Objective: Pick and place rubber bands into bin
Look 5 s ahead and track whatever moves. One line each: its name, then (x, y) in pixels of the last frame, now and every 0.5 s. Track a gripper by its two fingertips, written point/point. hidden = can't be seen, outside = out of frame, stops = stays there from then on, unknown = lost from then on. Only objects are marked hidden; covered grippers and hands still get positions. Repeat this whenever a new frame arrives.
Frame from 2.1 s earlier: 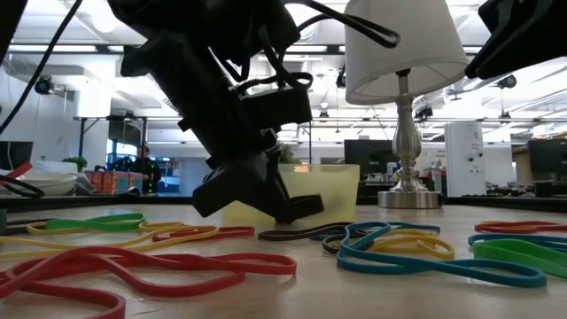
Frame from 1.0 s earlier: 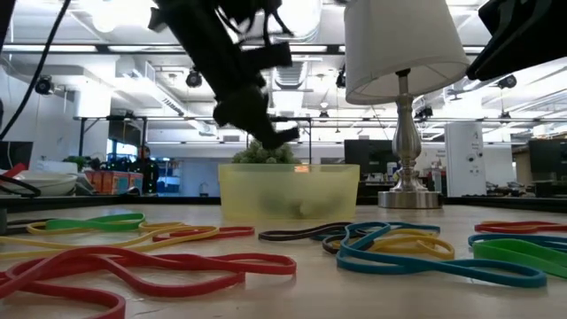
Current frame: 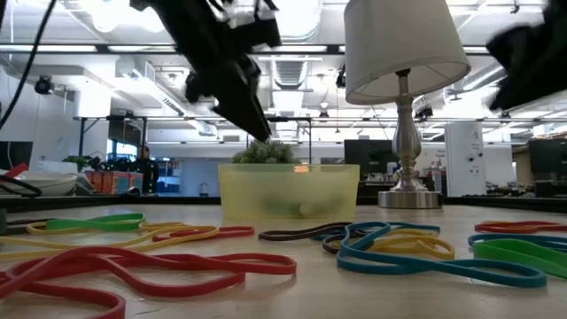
red rubber band: (524, 227) (524, 227) (524, 227) (521, 217) (516, 205) (512, 193) (437, 120) (362, 86) (327, 116) (300, 161) (294, 183)
robot's left gripper: (265, 133)/(263, 136) (209, 104)/(201, 107) (187, 105)/(178, 108) (187, 102)/(178, 104) (187, 102)/(178, 105) (187, 102)/(178, 105) (186, 109)/(177, 113) (184, 118)/(175, 122) stops
robot's right gripper: (504, 114)/(495, 114) (538, 184)/(523, 180) (547, 225)/(527, 216) (556, 239)/(543, 234) (535, 210)/(535, 210) (481, 153)/(481, 153) (422, 71)/(422, 71) (382, 20)/(382, 20) (321, 47)/(321, 47) (290, 122)/(290, 122) (289, 139)/(289, 139)

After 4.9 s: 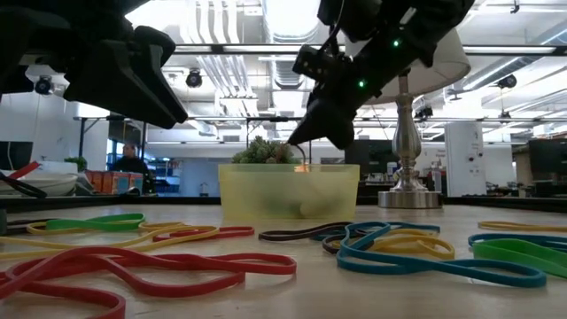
red rubber band: (292, 177) (301, 207) stops
green rubber band: (97, 222) (97, 222) (97, 222) (97, 222) (97, 222) (103, 216) (146, 177) (232, 113) (258, 144) (269, 174) (276, 204)
robot's left gripper: (183, 119)/(174, 123) (183, 119)/(174, 124) (129, 167)/(118, 171) (111, 187)/(99, 190) (110, 217)/(98, 223) (103, 220)/(102, 221) (163, 150)/(163, 150) (245, 91)/(245, 91) (264, 126)/(264, 126) (267, 139)/(267, 139) (268, 148)/(268, 151)
robot's right gripper: (290, 141)/(290, 141) (293, 147)/(295, 144) (313, 109)/(308, 108) (395, 54)/(375, 60) (403, 42)/(387, 46) (401, 42)/(389, 46) (402, 43)/(389, 46) (402, 43)/(389, 46) (403, 47)/(392, 50) (403, 48)/(392, 50) (406, 54)/(396, 56)

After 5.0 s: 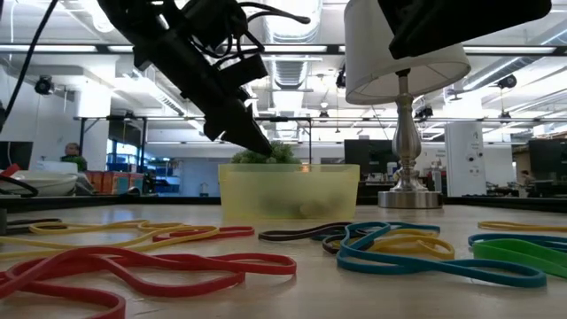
thin teal rubber band: (376, 231) (376, 231) (376, 231) (376, 231) (376, 231) (377, 231) (378, 231) (366, 226) (337, 204) (312, 168) (292, 142)
robot's left gripper: (268, 148)/(268, 151) (267, 143)/(266, 147) (240, 112)/(235, 114) (182, 33)/(176, 36) (152, 3)/(148, 7) stops
robot's right gripper: (406, 54)/(396, 56) (458, 146)/(448, 146) (430, 168)/(422, 167) (423, 210)/(409, 202) (413, 220)/(400, 214) (419, 232)/(410, 226) (410, 250)/(404, 244) (395, 233)/(395, 233) (356, 175)/(356, 175) (318, 100)/(318, 100) (301, 103)/(301, 103)

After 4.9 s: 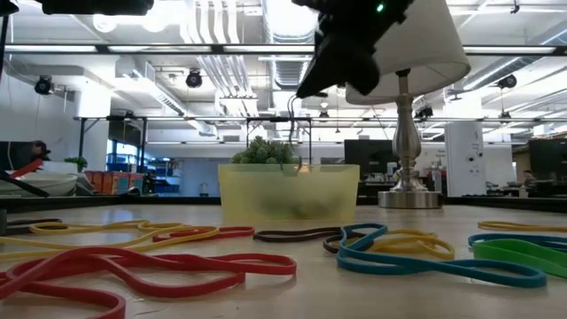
thin teal rubber band: (291, 136) (295, 165) (298, 192) (299, 208) stops
large black rubber band: (2, 222) (2, 222) (2, 222) (2, 222) (2, 222) (2, 222) (2, 222) (3, 221) (6, 218) (9, 216) (46, 174)
robot's left gripper: (151, 5)/(147, 9) (151, 9)/(147, 13) (151, 9)/(147, 13) (136, 29)/(123, 32) (52, 83)/(12, 81) (26, 160)/outside (20, 192)/outside (26, 210)/outside outside (9, 216)/(8, 217) (107, 131)/(107, 131)
robot's right gripper: (300, 95)/(300, 95) (304, 131)/(304, 131) (297, 160)/(297, 159) (294, 134)/(291, 133) (364, 94)/(349, 97) (426, 108)/(410, 111) (418, 99)/(405, 102) stops

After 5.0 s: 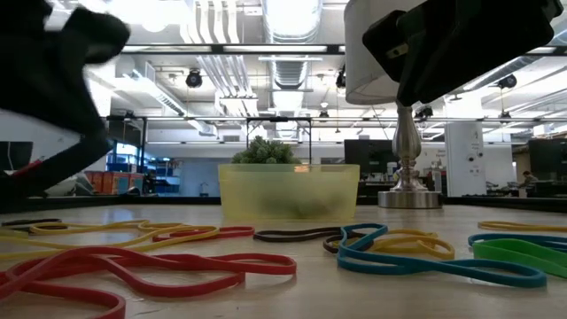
large black rubber band: (46, 174) (211, 133) (256, 111) (273, 146) (290, 180) (300, 201) stops
robot's left gripper: (107, 131)/(107, 131) (200, 78)/(200, 78) (270, 73)/(270, 73) (279, 99)/(279, 99) (277, 108)/(277, 111) (254, 116)/(252, 120) (218, 122)/(211, 126) (212, 113)/(206, 115) stops
robot's right gripper: (418, 99)/(406, 102) (418, 99)/(406, 102) (418, 99)/(406, 102) (422, 104)/(409, 107) (422, 108)/(411, 111) (387, 159)/(377, 159) (366, 222)/(350, 217) (368, 217)/(350, 214) (364, 215)/(351, 213) (368, 222)/(356, 220) (364, 243)/(352, 240)

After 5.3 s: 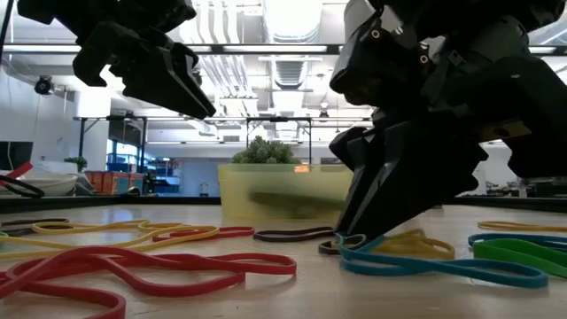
blue rubber band: (432, 261) (434, 248) (386, 214) (383, 225) stops
yellow rubber band: (409, 245) (408, 234) (391, 212) (397, 226) stops
dark brown rubber band: (311, 239) (317, 226) (376, 218) (399, 225) stops
robot's right gripper: (356, 253)/(347, 249) (361, 198)/(361, 198) (381, 178)/(381, 178) (420, 209)/(414, 206) (434, 225)/(422, 216) (419, 217)/(410, 212) (416, 219)/(411, 215) (412, 216)/(412, 216) (398, 155)/(398, 155) (416, 203)/(412, 199) (415, 213)/(408, 208)

